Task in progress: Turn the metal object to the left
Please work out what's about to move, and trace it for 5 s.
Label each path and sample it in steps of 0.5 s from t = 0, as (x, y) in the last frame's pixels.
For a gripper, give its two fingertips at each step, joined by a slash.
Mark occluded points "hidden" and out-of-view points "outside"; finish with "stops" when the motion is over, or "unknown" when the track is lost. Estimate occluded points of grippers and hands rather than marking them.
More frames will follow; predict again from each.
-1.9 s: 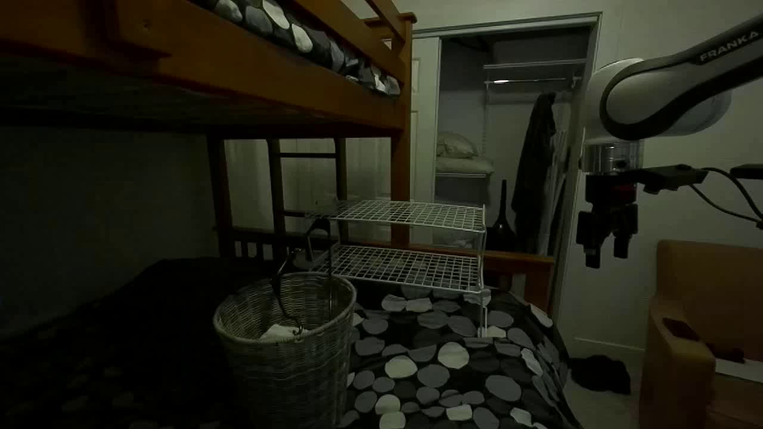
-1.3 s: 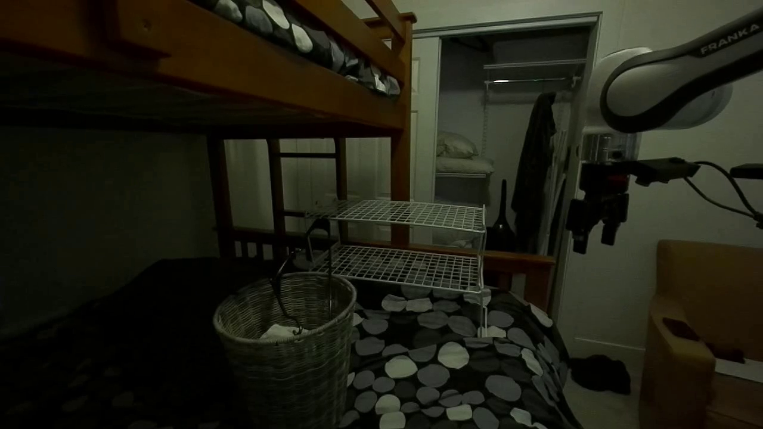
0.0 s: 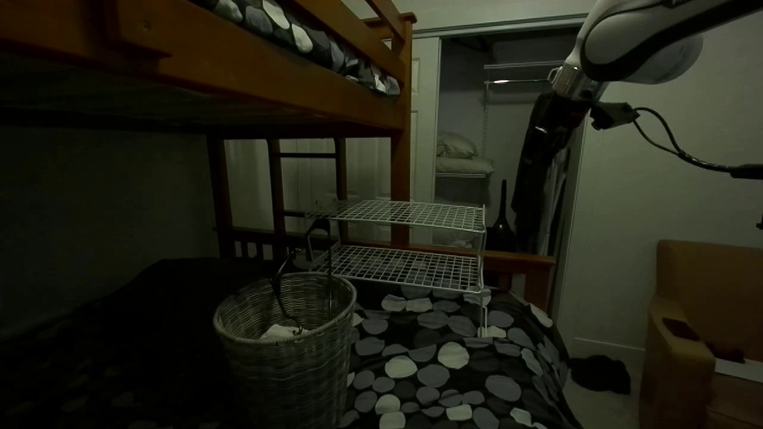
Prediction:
gripper: (542, 166)/(524, 174) (502, 187)/(486, 194) (467, 193)/(456, 202) (464, 191)/(455, 202) (456, 185)/(452, 200) (447, 199)/(444, 212) (448, 206)/(445, 218) stops

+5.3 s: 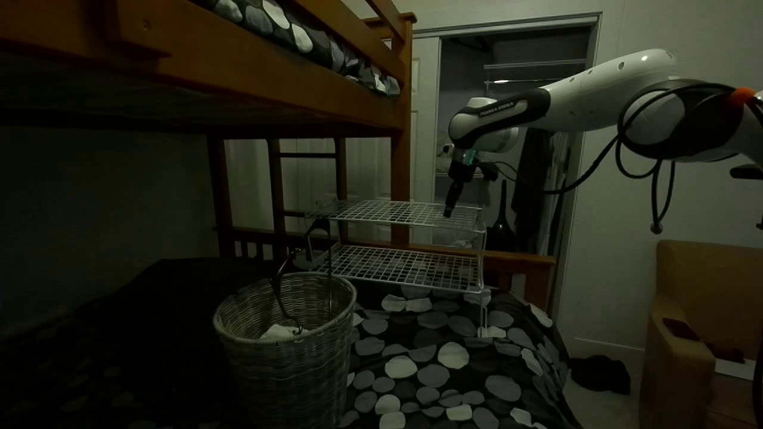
gripper: (451, 209)/(448, 217) (450, 211)/(448, 220) (452, 208)/(449, 220) (451, 207)/(448, 219) (451, 201)/(447, 213) (454, 207)/(450, 218) (455, 213)/(451, 224) (452, 219)/(450, 224) (451, 223)/(450, 228) (449, 226)/(448, 228) (454, 209)/(453, 210)

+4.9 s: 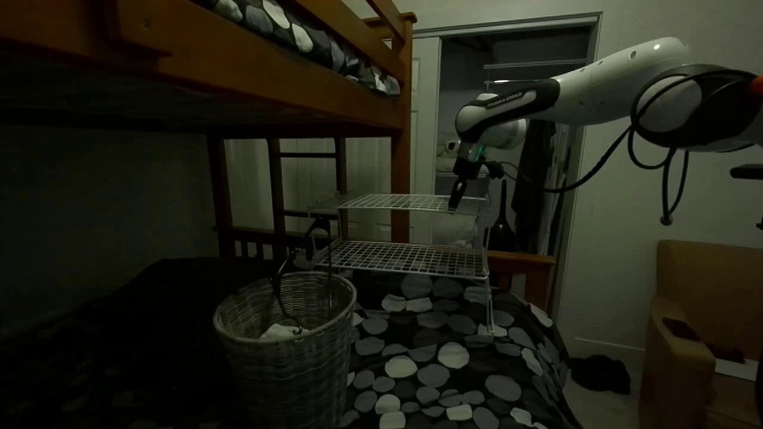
white wire shelf rack: (404, 243) (432, 231) (459, 218) (485, 207) (489, 219) (503, 236) (518, 247) (497, 235) (499, 253) (514, 267) (512, 274)
gripper: (451, 214)/(451, 216) (461, 196)/(461, 197) (492, 180)/(493, 181) (536, 166)/(536, 167) (539, 171)/(540, 172) (553, 195)/(556, 195) (566, 190)/(571, 191) (547, 177)/(553, 178) (538, 185)/(543, 187) (545, 190)/(551, 191) (534, 201)/(540, 202)

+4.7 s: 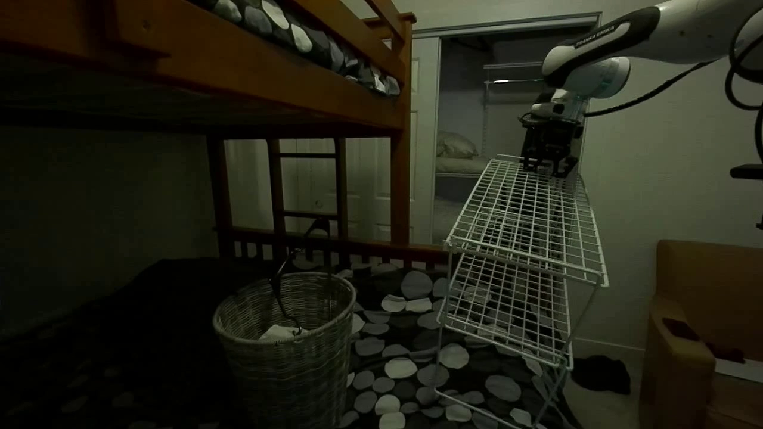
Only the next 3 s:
white wire shelf rack: (519, 269) (508, 276) (494, 281) (474, 281) (480, 289) (470, 290) (459, 288)
gripper: (538, 188)/(544, 189) (527, 206)/(534, 208) (502, 204)/(508, 205) (493, 214)/(499, 216) (489, 215)/(496, 217) (465, 213)/(482, 218) (461, 207)/(476, 213)

